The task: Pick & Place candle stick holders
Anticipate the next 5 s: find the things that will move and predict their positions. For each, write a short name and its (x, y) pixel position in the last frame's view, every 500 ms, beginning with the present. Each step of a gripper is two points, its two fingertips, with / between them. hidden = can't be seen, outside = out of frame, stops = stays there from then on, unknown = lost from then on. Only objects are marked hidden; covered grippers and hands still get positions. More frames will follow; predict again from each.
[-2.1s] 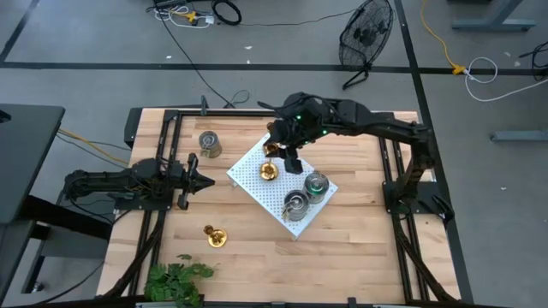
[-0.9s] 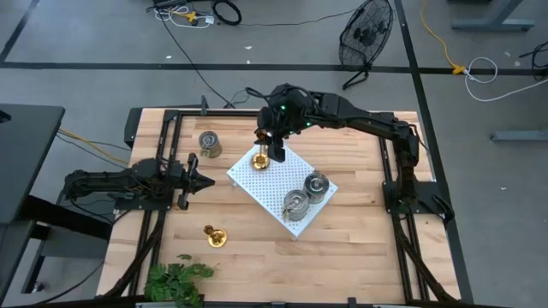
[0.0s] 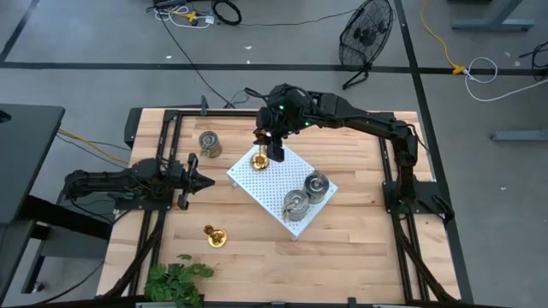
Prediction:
robot's right gripper: (255, 143)/(255, 135) (255, 142)/(256, 134) (255, 142)/(256, 134) (254, 140)/(255, 131) (254, 143)/(255, 130) (253, 145)/(254, 128) (258, 142)/(258, 122) (268, 141)/(268, 124) (272, 136)/(272, 126) (283, 139)/(283, 136) (295, 146)/(295, 146)

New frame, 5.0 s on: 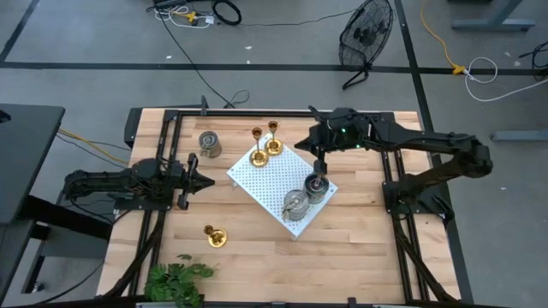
robot's right gripper: (295, 146)/(295, 146) (306, 148)/(306, 148) (321, 157)/(321, 157) (332, 161)/(332, 161) (332, 174)/(332, 174) (336, 180)/(336, 180) (340, 182)/(340, 182) (343, 185)/(343, 185) stops

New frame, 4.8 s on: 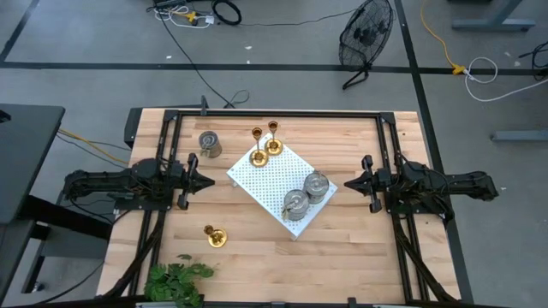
robot's left gripper: (213, 182)/(213, 183) (213, 182)/(213, 183) (213, 182)/(213, 183) (213, 182)/(213, 183) (213, 181)/(213, 183) (209, 181)/(208, 182) (199, 171)/(199, 173) (198, 163)/(197, 164) (205, 150)/(205, 152) (215, 144)/(215, 146) (218, 145)/(218, 147)

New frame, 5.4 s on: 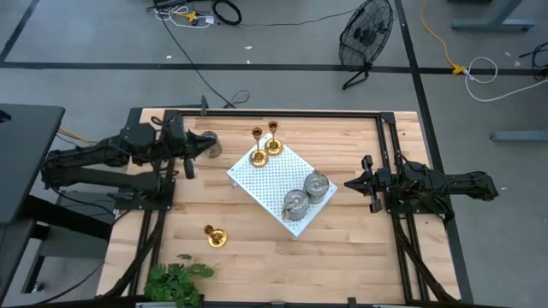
robot's left gripper: (216, 139)/(216, 141) (217, 133)/(218, 134) (216, 131)/(216, 132) (209, 136)/(210, 137) (204, 132)/(211, 139) (202, 130)/(213, 141) (198, 128)/(212, 142) (198, 128)/(212, 142) (197, 139)/(211, 152) (197, 135)/(211, 147) (197, 132)/(210, 145)

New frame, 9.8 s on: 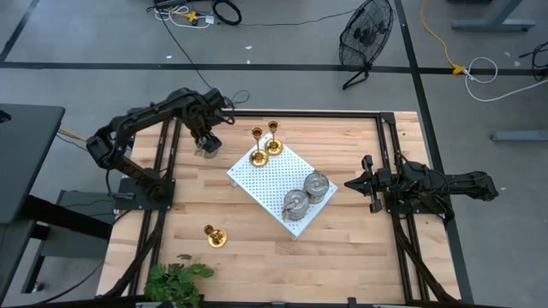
gray glass candle jar: (206, 145) (206, 143) (208, 156) (213, 171) (224, 179) (234, 184) (238, 188) (241, 192) (256, 192) stops
robot's left gripper: (202, 135)/(214, 148) (201, 131)/(212, 146) (200, 143)/(209, 160) (207, 159)/(210, 179) (223, 161)/(224, 182) (231, 162)/(237, 181) (230, 169)/(239, 187) (234, 177)/(245, 194) (246, 177)/(258, 194) (253, 179)/(265, 196) (253, 177)/(265, 194)

